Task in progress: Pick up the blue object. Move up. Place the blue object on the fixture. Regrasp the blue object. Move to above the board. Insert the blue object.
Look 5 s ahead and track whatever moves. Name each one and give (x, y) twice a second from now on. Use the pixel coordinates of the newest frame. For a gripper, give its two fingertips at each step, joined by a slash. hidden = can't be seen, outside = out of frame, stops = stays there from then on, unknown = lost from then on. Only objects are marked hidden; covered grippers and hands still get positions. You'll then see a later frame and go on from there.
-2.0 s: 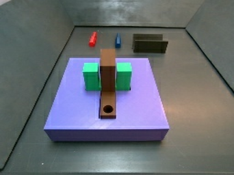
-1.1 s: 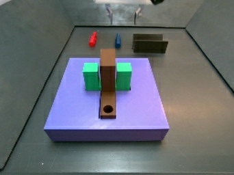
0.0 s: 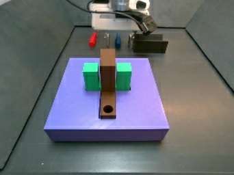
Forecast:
blue hexagonal peg: (118, 41) (118, 41) (120, 41) (119, 37) (118, 33) (121, 31) (127, 33) (133, 35) (140, 27) (146, 24) (147, 23)
gripper: (129, 45)/(109, 45) (123, 45)/(114, 45) (124, 45)/(115, 45) (123, 46)/(114, 46) (124, 42)/(114, 42) (123, 34)/(113, 34) (128, 30)/(118, 29) (137, 37)/(127, 36) (144, 29)/(134, 29) (151, 26)/(140, 25) (153, 24)/(141, 24)

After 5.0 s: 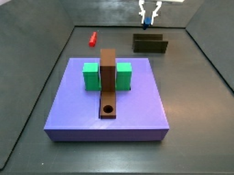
blue hexagonal peg: (147, 23) (150, 25) (153, 30) (153, 34) (153, 35) stops
gripper: (153, 24)/(141, 24) (155, 26)/(144, 25) (159, 31)/(148, 30) (159, 36)/(149, 35) (159, 36)/(148, 35) (165, 36)/(141, 34) (167, 16)/(141, 18) (188, 3)/(160, 4) (196, 6)/(168, 9) (190, 13)/(163, 17) (178, 15)/(153, 20)

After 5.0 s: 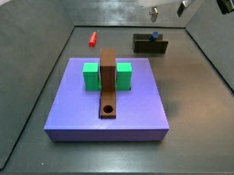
blue hexagonal peg: (154, 36) (154, 36) (154, 36) (154, 36) (154, 36) (154, 36) (154, 36) (154, 36) (154, 36) (153, 36) (156, 21)
gripper: (178, 15)/(153, 20) (175, 21)/(150, 22) (171, 32)/(147, 31) (167, 36)/(143, 35) (167, 35)/(144, 35) (168, 35)/(144, 36) (165, 39)/(142, 39) (159, 38)/(149, 38) (159, 38)/(148, 38) (157, 39)/(147, 38) (162, 21)/(151, 20)

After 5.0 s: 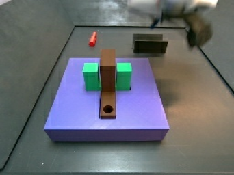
blue hexagonal peg: (156, 21) hidden hidden hidden hidden (107, 3) (101, 28) (108, 58) (111, 68) (112, 74) (112, 82)
gripper: (162, 21)/(151, 20) outside outside outside outside outside (117, 16)/(85, 13) (124, 56)/(96, 55) (125, 60)/(98, 61) (127, 67)/(100, 69) (123, 82)/(98, 83)

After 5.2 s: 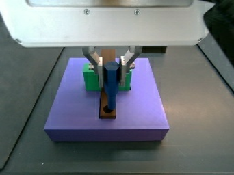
blue hexagonal peg: (112, 85) (113, 84) (111, 85) (109, 87) (107, 92) (108, 97) (109, 99) stops
gripper: (123, 81)/(99, 82) (124, 80)/(101, 80) (123, 81)/(100, 81) (119, 83)/(96, 83) (118, 86)/(95, 86) (119, 97)/(97, 96) (120, 98)/(99, 97) (120, 96)/(99, 95) (120, 96)/(99, 95) (120, 97)/(100, 95) (120, 98)/(99, 97)

